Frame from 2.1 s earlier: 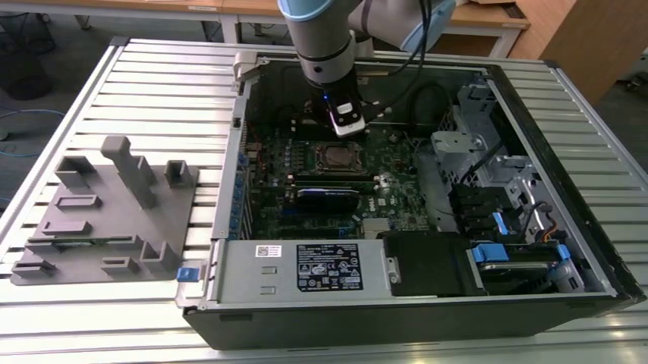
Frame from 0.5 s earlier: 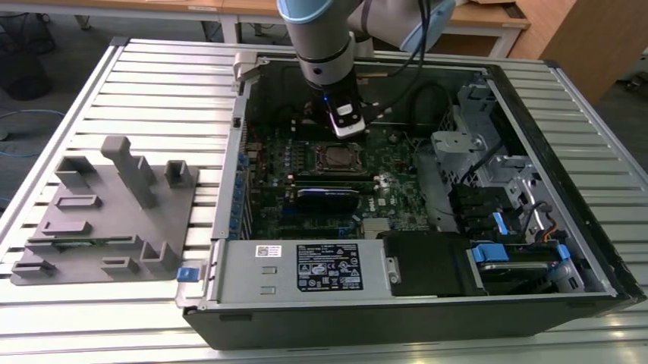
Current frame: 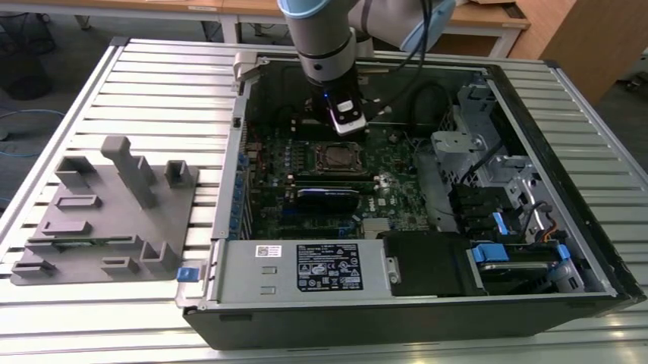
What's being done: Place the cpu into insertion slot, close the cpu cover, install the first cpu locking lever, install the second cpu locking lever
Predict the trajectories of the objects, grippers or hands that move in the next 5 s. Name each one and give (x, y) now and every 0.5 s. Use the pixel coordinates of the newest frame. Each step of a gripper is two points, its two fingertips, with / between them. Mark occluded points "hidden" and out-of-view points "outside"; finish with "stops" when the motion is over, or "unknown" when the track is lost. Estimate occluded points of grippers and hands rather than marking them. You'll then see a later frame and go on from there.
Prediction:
gripper: (346, 144)/(346, 144) (347, 141)/(346, 141) (347, 141)/(347, 141) (342, 142)/(342, 142) (335, 146)/(335, 146) (330, 148)/(330, 148) (329, 150)/(328, 150) (327, 153)/(326, 153) (329, 153)/(328, 153) (331, 153)/(331, 153) (332, 149)/(332, 149)

